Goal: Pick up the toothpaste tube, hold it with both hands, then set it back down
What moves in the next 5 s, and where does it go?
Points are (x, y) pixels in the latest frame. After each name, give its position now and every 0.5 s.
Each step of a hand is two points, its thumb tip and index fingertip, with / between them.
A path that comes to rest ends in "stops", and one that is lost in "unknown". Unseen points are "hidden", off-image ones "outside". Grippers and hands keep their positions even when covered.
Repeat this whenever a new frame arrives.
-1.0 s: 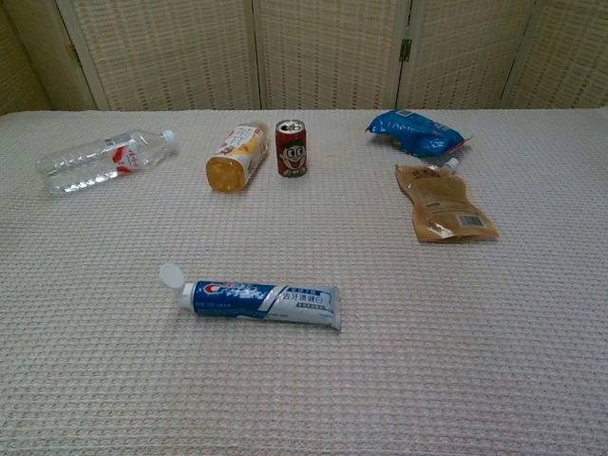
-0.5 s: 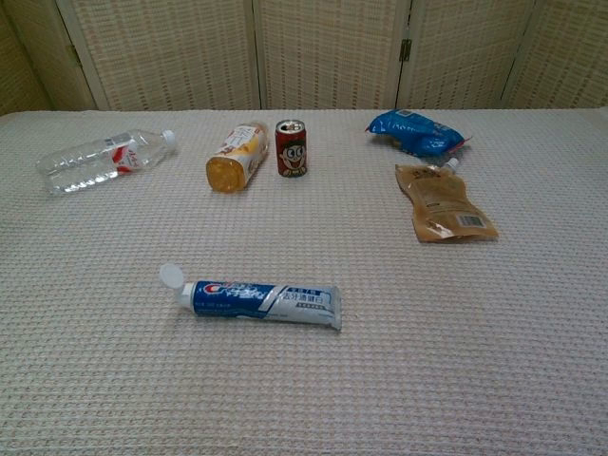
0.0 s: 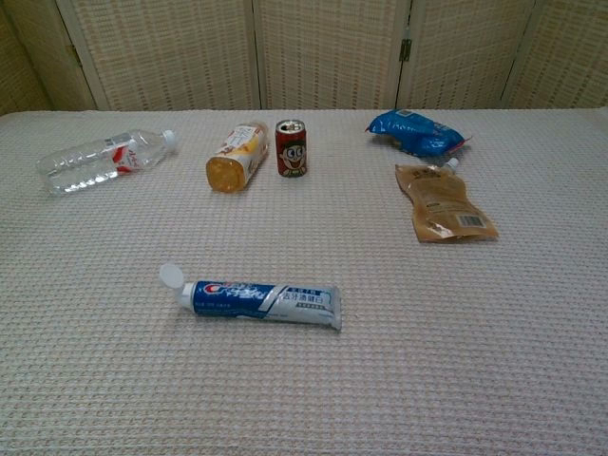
blue and silver toothpaste tube: (258, 300) (258, 300) (258, 300) (255, 298) (245, 296) (242, 294) (246, 292) (266, 262) (306, 213) stops
left robot hand: outside outside outside outside outside outside outside outside (32, 214)/(100, 140) (120, 232)/(195, 173) (158, 249)/(236, 199)
right robot hand: outside (486, 268)/(424, 169) (348, 308)/(290, 213) (291, 318)/(240, 231) (269, 315)/(227, 247) (244, 308)/(222, 275) (240, 307)/(225, 282) (254, 275)/(241, 251) (290, 227)/(272, 204) stops

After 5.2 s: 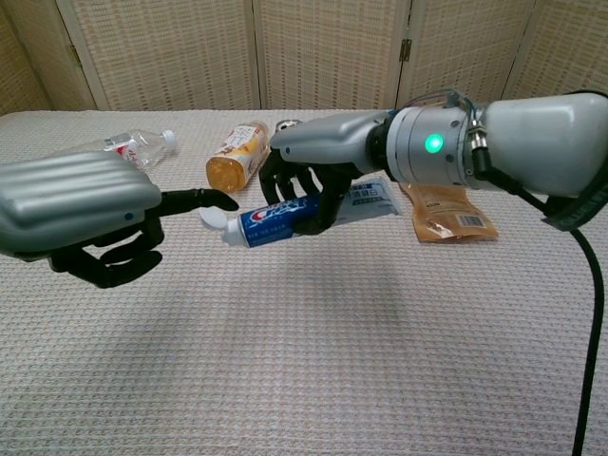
blue and silver toothpaste tube: (308, 213) (308, 197) (309, 184) (293, 189) (251, 216) (193, 200) (173, 187) (190, 197) (266, 239) (295, 277) (294, 277)
left robot hand: (161, 256)/(237, 207) (141, 255)/(214, 206) (131, 237)/(196, 170) (105, 151)/(171, 82) (62, 0)/(146, 5) (116, 0)/(196, 5) (144, 0)/(220, 16) (136, 2)/(208, 15) (57, 11)/(142, 21) (52, 43)/(96, 48) outside
right robot hand: (293, 227)/(275, 204) (292, 210)/(274, 186) (294, 194)/(278, 168) (282, 195)/(270, 164) (240, 220)/(235, 182) (182, 205)/(184, 165) (160, 191)/(166, 151) (173, 200)/(179, 161) (250, 246)/(241, 214) (287, 260)/(256, 226) (447, 134)/(398, 118)

